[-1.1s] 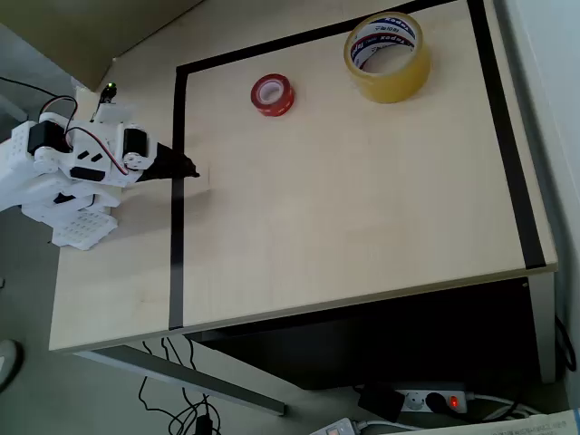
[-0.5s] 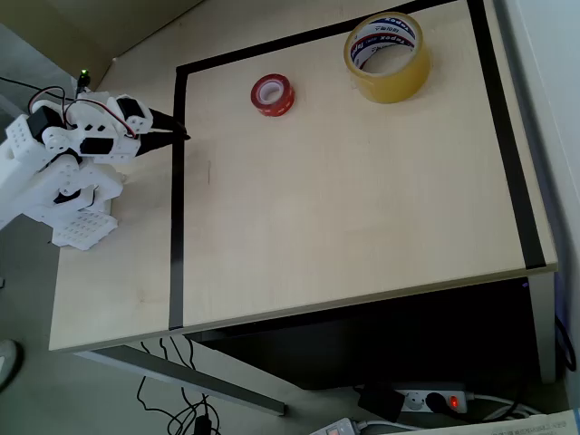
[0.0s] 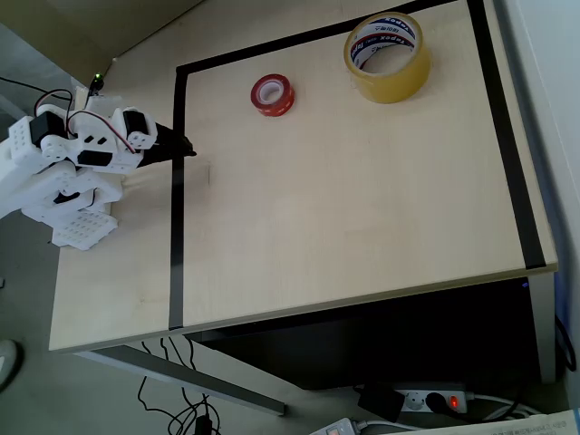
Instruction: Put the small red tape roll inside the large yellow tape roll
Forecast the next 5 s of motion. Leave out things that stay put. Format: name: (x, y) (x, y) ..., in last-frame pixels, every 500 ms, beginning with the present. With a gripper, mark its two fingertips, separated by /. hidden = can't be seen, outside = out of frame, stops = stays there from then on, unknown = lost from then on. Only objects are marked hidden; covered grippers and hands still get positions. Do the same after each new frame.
small red tape roll: (273, 95) (273, 95) (273, 95) (273, 95) (273, 95) (273, 95) (272, 97) (272, 102) (302, 86) (336, 38) (367, 45)
gripper: (191, 150)/(191, 150) (167, 155)/(167, 155) (174, 162)/(184, 158) (200, 142)/(224, 129) (198, 132)/(222, 114) (234, 120)/(256, 101) (251, 115)/(271, 95) (256, 116)/(261, 111) (289, 105)/(294, 99) (332, 56)/(335, 48) (358, 64)/(361, 56)

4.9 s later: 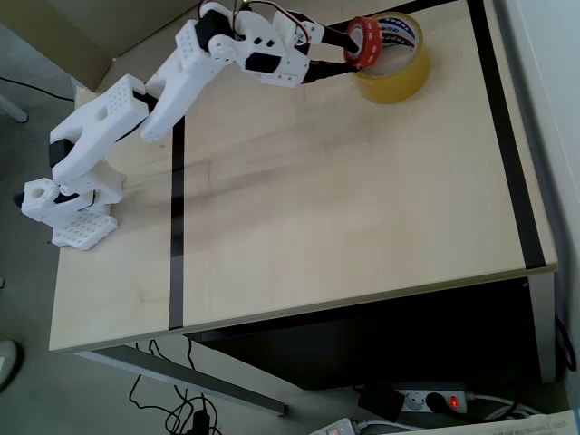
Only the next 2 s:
small red tape roll: (362, 43) (387, 57) (392, 60) stops
gripper: (357, 62)/(360, 54) (317, 107)/(335, 82) (228, 121)/(230, 119) (150, 163)/(150, 163) (177, 203)/(177, 203)

